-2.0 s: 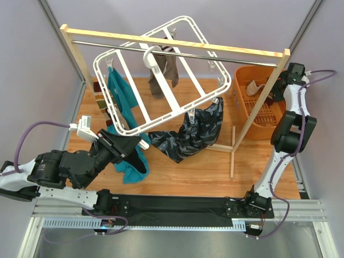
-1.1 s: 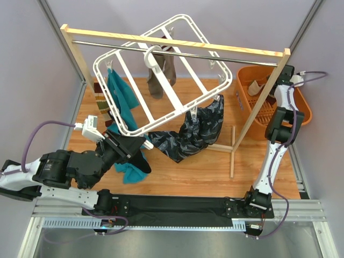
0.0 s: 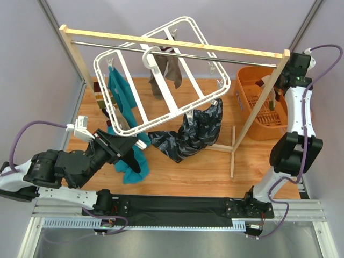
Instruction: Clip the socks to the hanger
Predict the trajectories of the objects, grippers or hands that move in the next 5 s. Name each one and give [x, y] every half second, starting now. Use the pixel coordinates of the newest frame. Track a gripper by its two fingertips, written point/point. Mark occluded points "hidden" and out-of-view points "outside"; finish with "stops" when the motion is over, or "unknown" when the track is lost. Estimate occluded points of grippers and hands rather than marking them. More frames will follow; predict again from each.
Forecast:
striped sock: [269, 91] [270, 109] [257, 87] [258, 102] [261, 106] [261, 106] [261, 106] [261, 100] [266, 90] [258, 133] [240, 166]
robot's left gripper: [135, 140]/[137, 138] [139, 138]/[141, 136] [137, 137]/[139, 136] [142, 141]/[146, 140] [139, 142]/[142, 141] [138, 142]/[141, 141] [136, 142]/[139, 141] [136, 142]/[139, 140] [136, 141]/[139, 140] [135, 139]/[138, 138] [133, 137]/[135, 135]
robot's right gripper: [278, 76]/[278, 76] [279, 90]/[279, 90] [269, 72]/[269, 72] [265, 86]/[270, 87] [261, 88]/[268, 103] [272, 86]/[267, 99] [272, 95]/[268, 105] [274, 89]/[274, 89] [282, 64]/[282, 64] [292, 102]/[292, 102] [232, 152]/[232, 152]

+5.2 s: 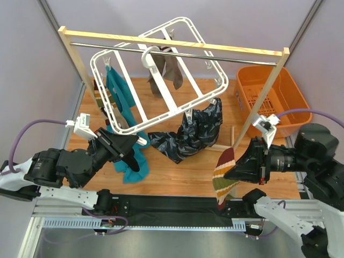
striped sock: [225, 178] [191, 189] [169, 190] [164, 178] [159, 173] [160, 173] [156, 168] [154, 162] [157, 158] [159, 162] [163, 165]
white clip hanger: [159, 76] [158, 78] [157, 79] stops
robot's right gripper: [222, 171]/[222, 171] [191, 207]/[191, 207] [162, 185]/[162, 185] [155, 171]/[155, 171] [152, 171]/[152, 171] [153, 170]/[153, 170] [150, 167]/[150, 167] [149, 161]/[149, 161] [152, 152]/[152, 152] [156, 158]/[156, 158] [158, 163]/[158, 163]

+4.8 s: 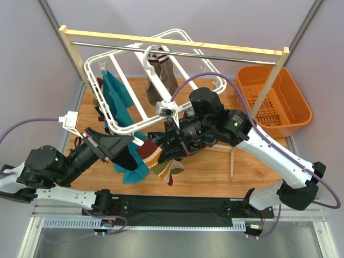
striped sock: [160, 162] [166, 169] [158, 168] [159, 169] [160, 170] [160, 170] [159, 169] [157, 167] [154, 162] stops
robot's right gripper: [157, 159]/[157, 159] [159, 164]/[159, 164] [153, 166]/[153, 166] [153, 167]/[153, 167] [152, 166]/[152, 166] [150, 164]/[150, 164] [153, 167]/[153, 167] [151, 165]/[151, 165] [150, 158]/[150, 158] [149, 157]/[149, 157] [149, 158]/[147, 156]

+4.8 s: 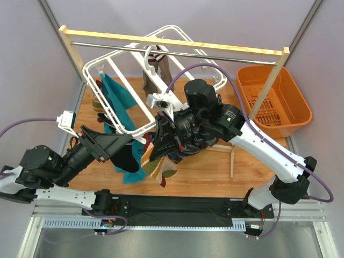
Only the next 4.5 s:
striped sock: [156, 162] [154, 157] [168, 156] [172, 143] [172, 153] [157, 147] [163, 154] [163, 149] [163, 150] [163, 154]
white clip hanger: [154, 80] [154, 72] [152, 81] [149, 77] [149, 77] [145, 75] stops
robot's left gripper: [129, 137]/[131, 135] [126, 142]/[127, 140] [101, 144]/[98, 143] [93, 141]/[99, 137] [110, 150]/[119, 145] [97, 150]/[99, 143] [106, 158]/[114, 153] [127, 167]/[138, 167] [146, 171]/[156, 171] [149, 172]/[155, 169]
robot's right gripper: [148, 157]/[148, 157] [154, 168]/[151, 154] [168, 163]/[173, 147] [182, 148]/[194, 137] [176, 147]/[186, 135] [156, 150]/[161, 142] [190, 146]/[207, 139] [198, 171]/[209, 168] [198, 159]/[205, 156] [202, 159]/[212, 160]

